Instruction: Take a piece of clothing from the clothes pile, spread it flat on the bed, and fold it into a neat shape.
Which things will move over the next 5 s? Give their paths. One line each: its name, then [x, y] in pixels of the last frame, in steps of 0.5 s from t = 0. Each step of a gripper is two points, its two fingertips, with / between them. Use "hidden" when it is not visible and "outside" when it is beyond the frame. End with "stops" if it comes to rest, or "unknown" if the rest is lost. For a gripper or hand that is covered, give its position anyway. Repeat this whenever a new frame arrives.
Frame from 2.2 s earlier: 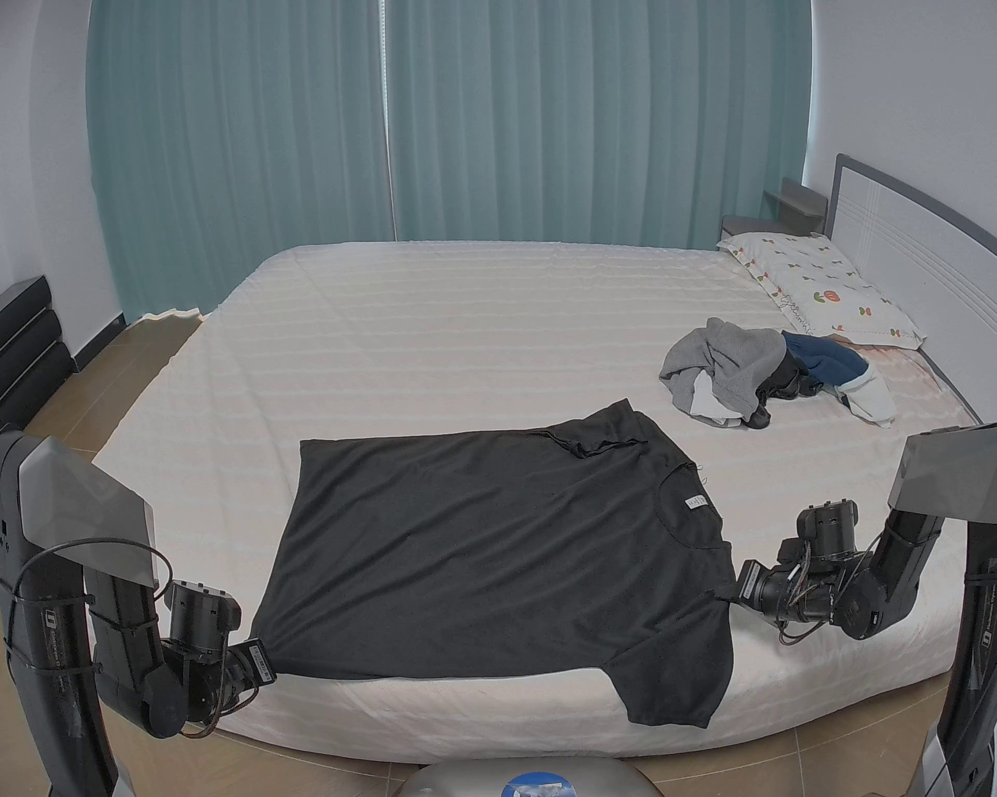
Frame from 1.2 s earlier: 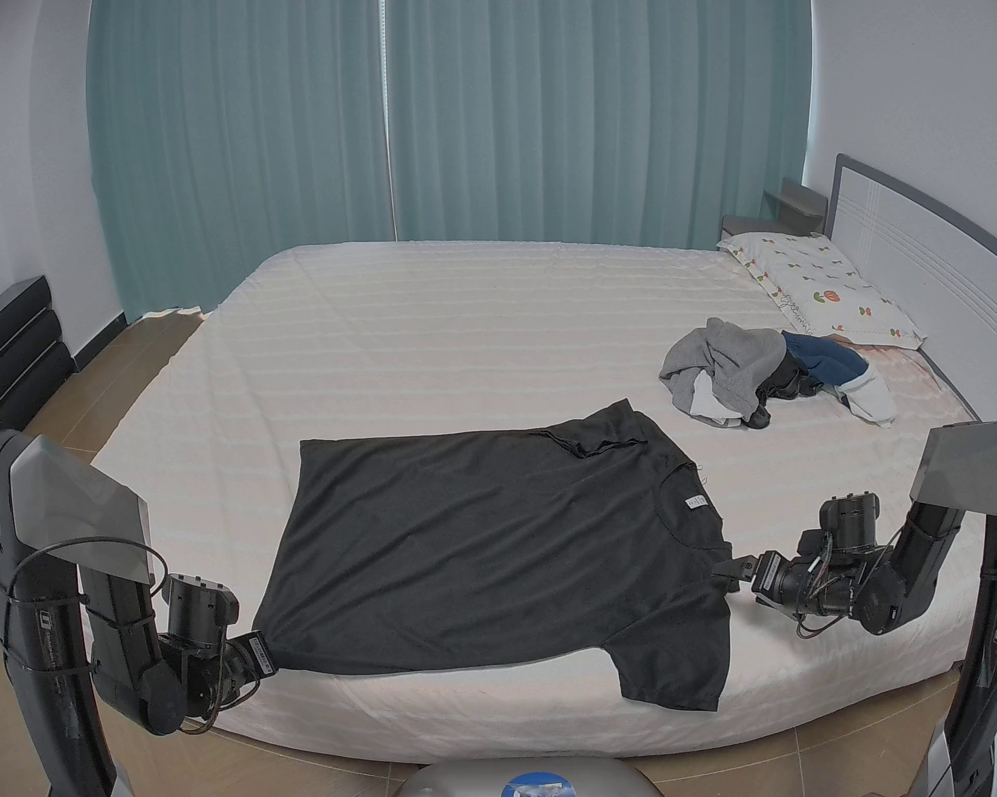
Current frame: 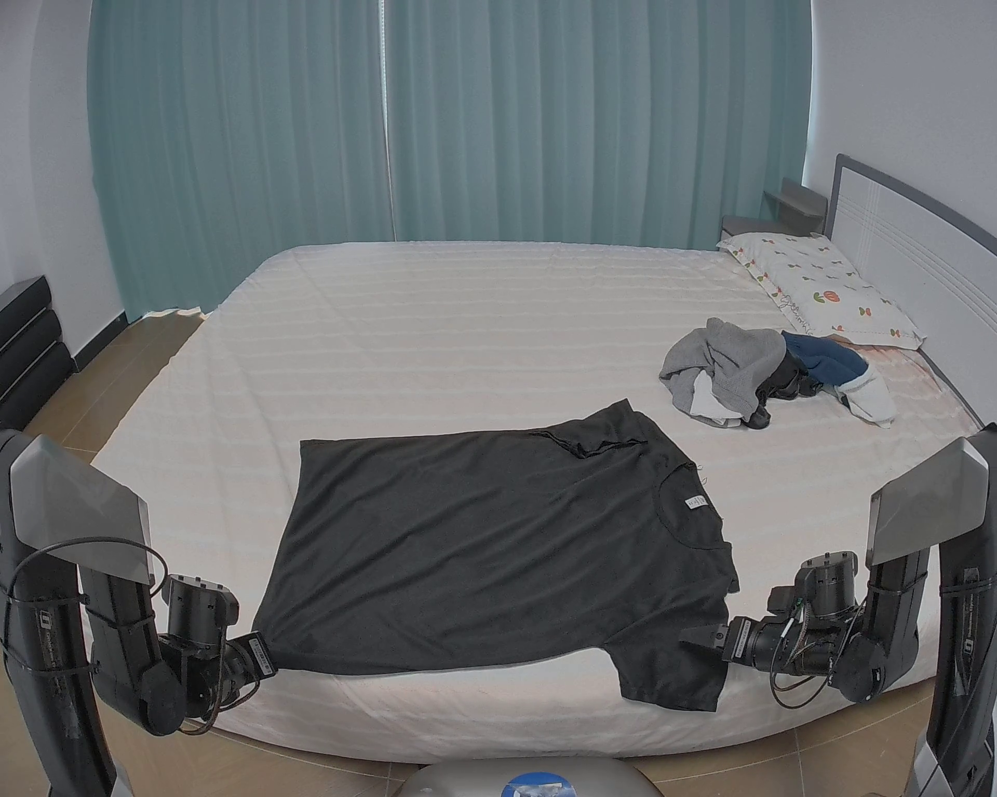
black T-shirt: [508, 551] [509, 553] [513, 554] [509, 562] [510, 574] [511, 589] [513, 606] [511, 593] [511, 578] stops
robot's left gripper: [247, 653]/[250, 652] [249, 653]/[252, 652] [242, 644]/[246, 643] [230, 658]/[234, 657] [234, 689]/[238, 688] [232, 706]/[235, 706] [228, 721]/[231, 721] [230, 685]/[233, 685] [227, 634]/[231, 633] [230, 617]/[234, 616] [235, 605]/[239, 604]
robot's right gripper: [683, 628]/[725, 642] [724, 636]/[726, 637] [746, 663]/[748, 664] [747, 687]/[750, 688] [761, 695]/[764, 695] [768, 707]/[771, 707] [775, 727]/[778, 727] [774, 689]/[777, 689] [771, 627]/[774, 628] [770, 601]/[773, 602] [766, 593]/[769, 594]

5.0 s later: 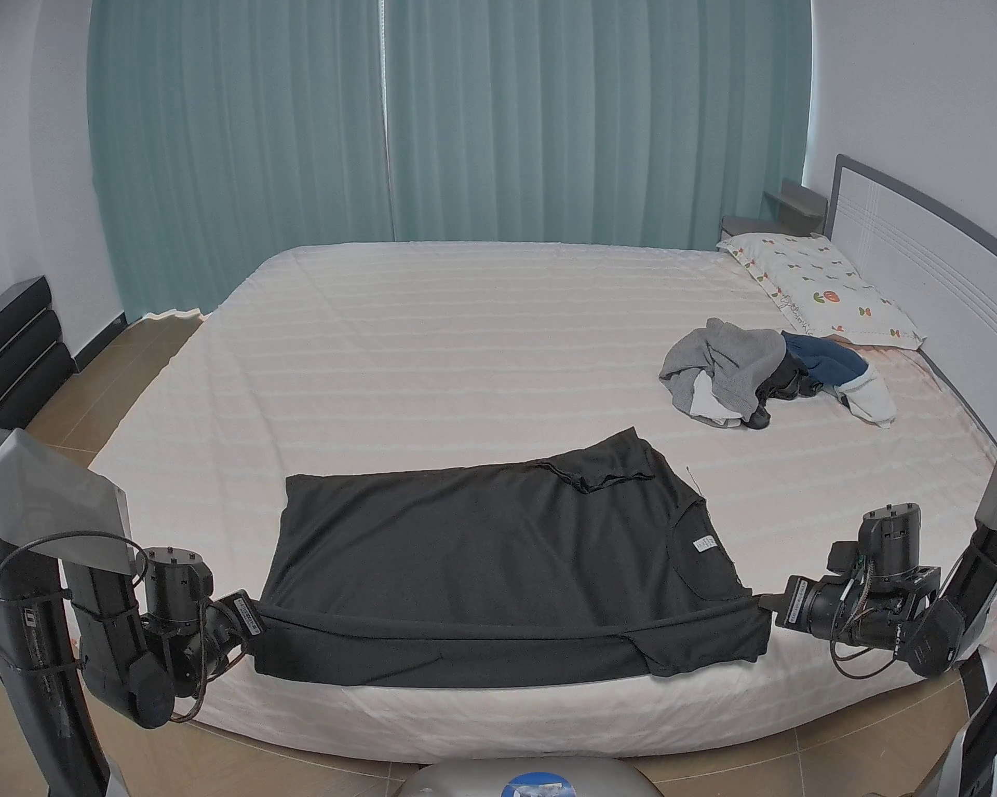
black T-shirt: [511, 570] [509, 567] [509, 566] [508, 566] [508, 565] [508, 565] [506, 587] [505, 607] stops
robot's left gripper: [235, 605]/[239, 604] [250, 596]/[253, 594] [260, 594]/[263, 592] [260, 595]/[263, 593] [242, 606]/[290, 574] [225, 590]/[270, 550] [233, 584]/[271, 538] [251, 605]/[286, 564] [249, 642]/[292, 605] [248, 652]/[292, 619] [257, 650]/[288, 628]
robot's right gripper: [766, 593]/[769, 594] [754, 579]/[757, 580] [742, 569]/[744, 570] [735, 561]/[738, 562] [714, 552]/[748, 573] [732, 537]/[759, 585] [747, 540]/[767, 594] [740, 552]/[759, 604] [734, 565]/[756, 613] [731, 572]/[754, 619] [731, 574]/[754, 620]

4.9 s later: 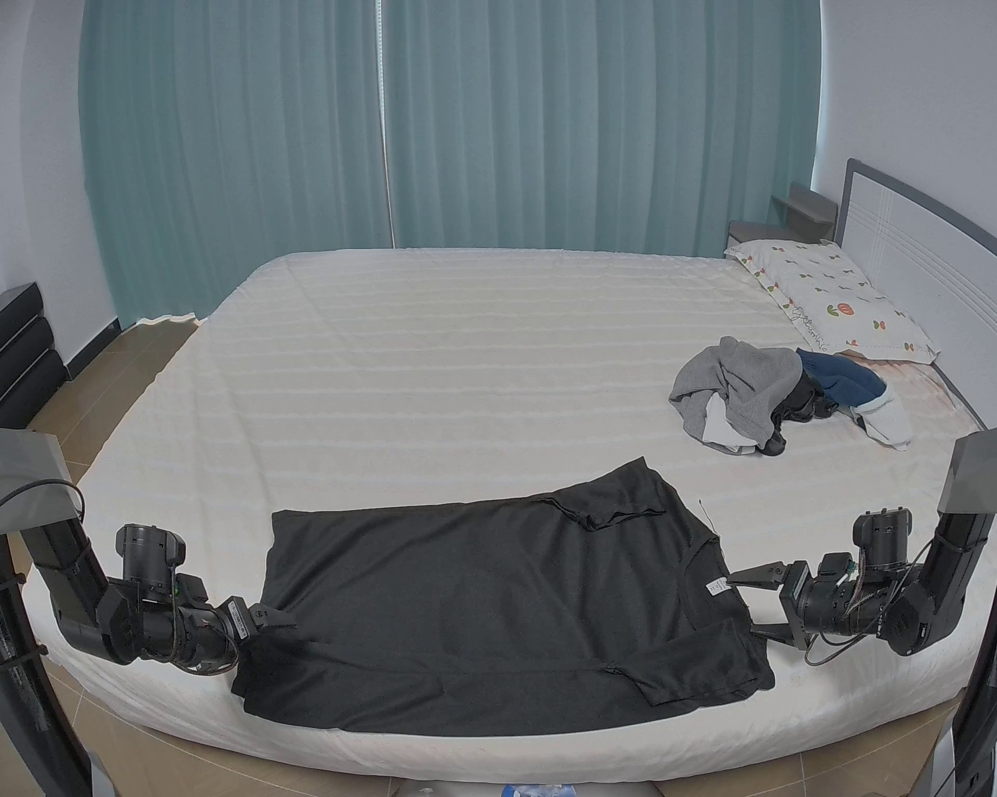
robot's left gripper: [250, 654]/[294, 624] [258, 641]/[261, 640] [244, 627]/[247, 625] [240, 624]/[242, 622] [240, 625]/[243, 623] [240, 626]/[242, 625] [236, 624]/[239, 623] [219, 633]/[222, 632] [225, 630]/[228, 629] [242, 625]/[245, 623] [243, 635]/[265, 618]
robot's right gripper: [731, 574]/[754, 621] [731, 573]/[754, 620] [728, 560]/[753, 603] [719, 577]/[752, 609] [706, 595]/[742, 620] [708, 609]/[720, 616] [736, 603]/[737, 605] [766, 583]/[768, 584] [763, 580]/[764, 581] [749, 581]/[750, 583] [739, 587]/[743, 591]

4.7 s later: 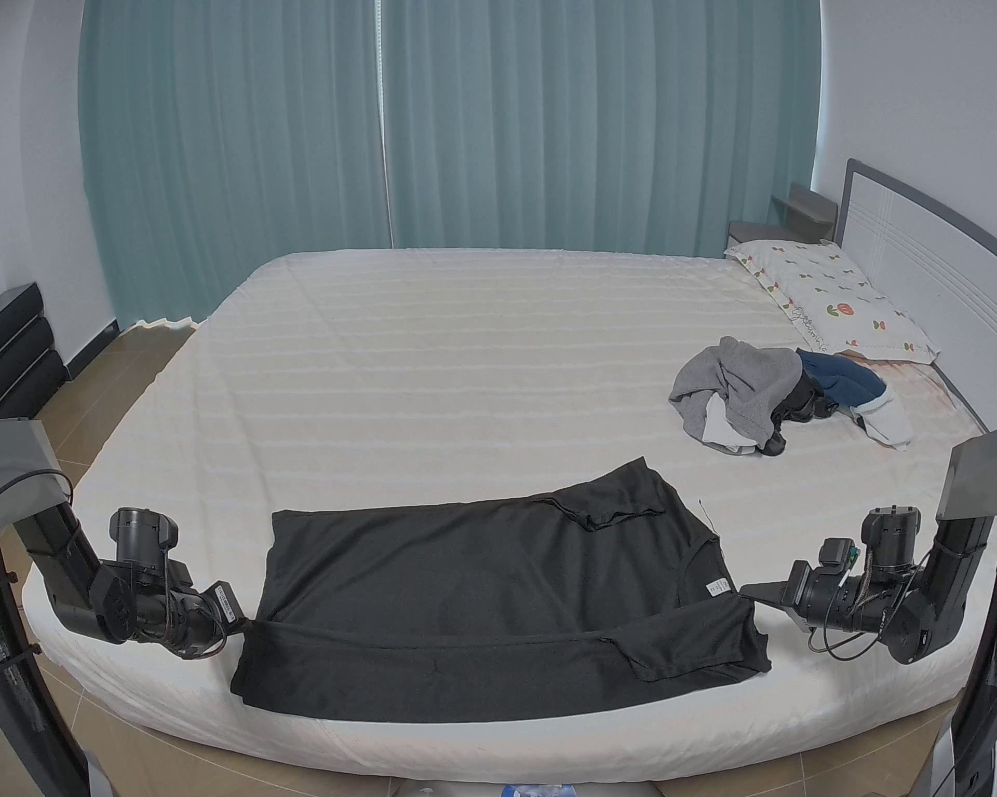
black T-shirt: [503, 604] [503, 604] [506, 604] [506, 604] [506, 604] [506, 593] [506, 582] [512, 580] [523, 593] [523, 604] [523, 606]
robot's left gripper: [247, 627]/[250, 625] [233, 643]/[280, 608] [226, 641]/[272, 605] [227, 644]/[272, 608] [233, 634]/[275, 593] [236, 641]/[278, 601] [236, 637]/[277, 596] [236, 631]/[276, 587] [238, 629]/[275, 583] stops
robot's right gripper: [745, 583]/[746, 584] [728, 579]/[751, 602] [735, 569]/[758, 607] [731, 572]/[754, 610] [726, 547]/[747, 590] [724, 551]/[745, 594] [723, 555]/[744, 598] [725, 545]/[748, 588] [704, 524]/[733, 566] [648, 491]/[685, 535] [614, 474]/[653, 517]

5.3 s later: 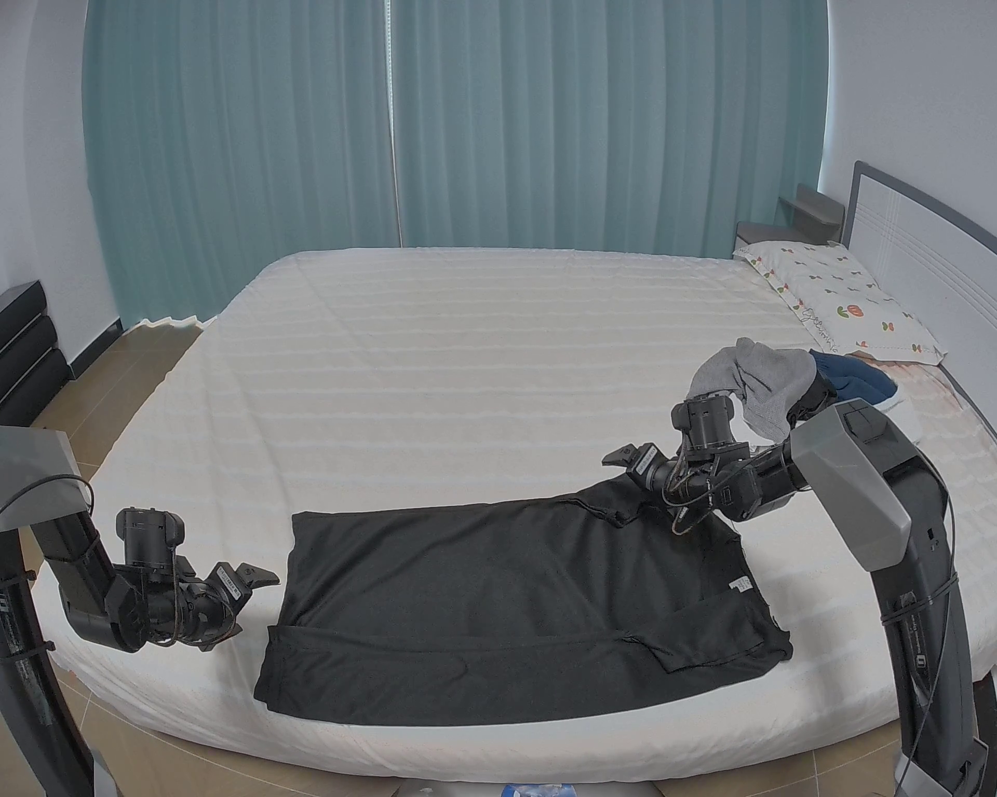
robot's left gripper: [240, 627]/[276, 581] [239, 629]/[275, 582] [239, 629]/[275, 583] [239, 627]/[273, 578] [241, 536]/[267, 480] [273, 503]/[310, 460] [290, 517]/[329, 476] [294, 507]/[331, 466] [295, 526]/[334, 488] [299, 521]/[322, 498] [292, 506]/[295, 504]
robot's right gripper: [609, 455]/[648, 497] [606, 378]/[637, 416] [611, 421]/[647, 452] [637, 419]/[675, 452] [668, 435]/[707, 468] stops

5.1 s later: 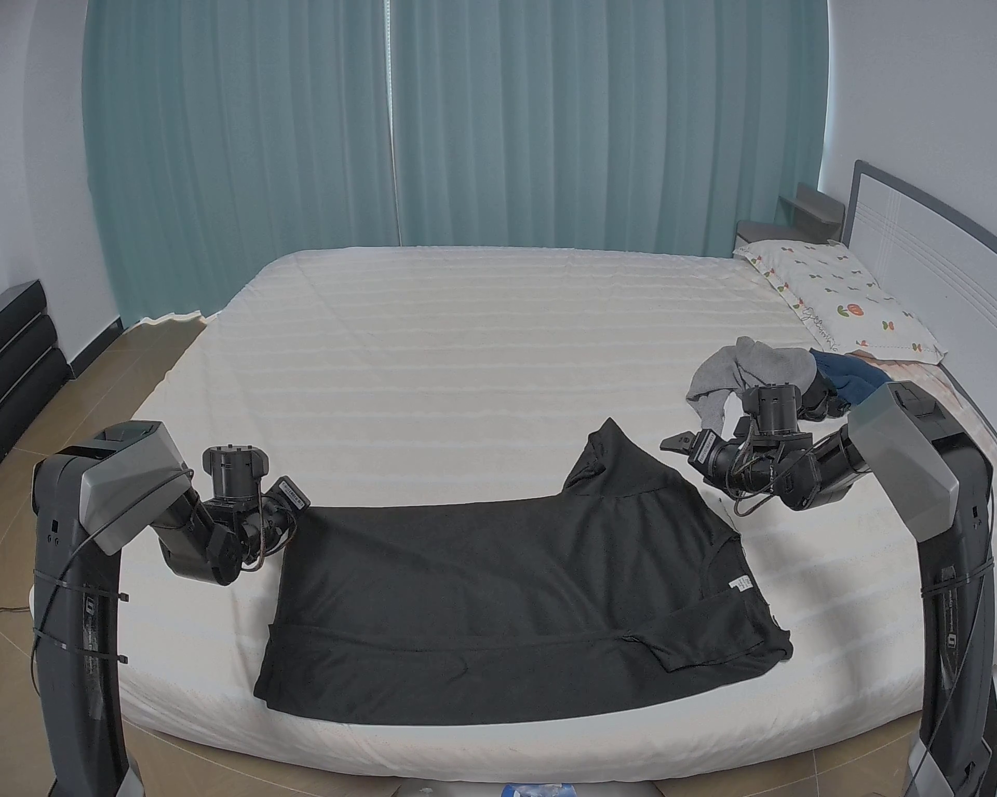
black T-shirt: [523, 596] [522, 595] [522, 595] [522, 595] [519, 588] [517, 585] [518, 591] [520, 613] [522, 629] stops
robot's left gripper: [293, 505]/[295, 502] [290, 497]/[292, 494] [290, 501]/[292, 498] [289, 500]/[291, 497] [279, 487]/[281, 484] [273, 479]/[275, 476] [268, 492]/[271, 490] [267, 519]/[270, 517] [271, 573]/[275, 573] [276, 593]/[280, 593] [278, 609]/[282, 609]
robot's right gripper: [666, 439]/[706, 472] [661, 438]/[701, 468] [656, 451]/[692, 478] [685, 464]/[687, 465] [702, 433]/[704, 435] [708, 429]/[710, 431] [717, 447]/[719, 449] [733, 495]/[735, 496] [739, 548]/[742, 549] [741, 574]/[743, 575] [747, 573]/[749, 573]

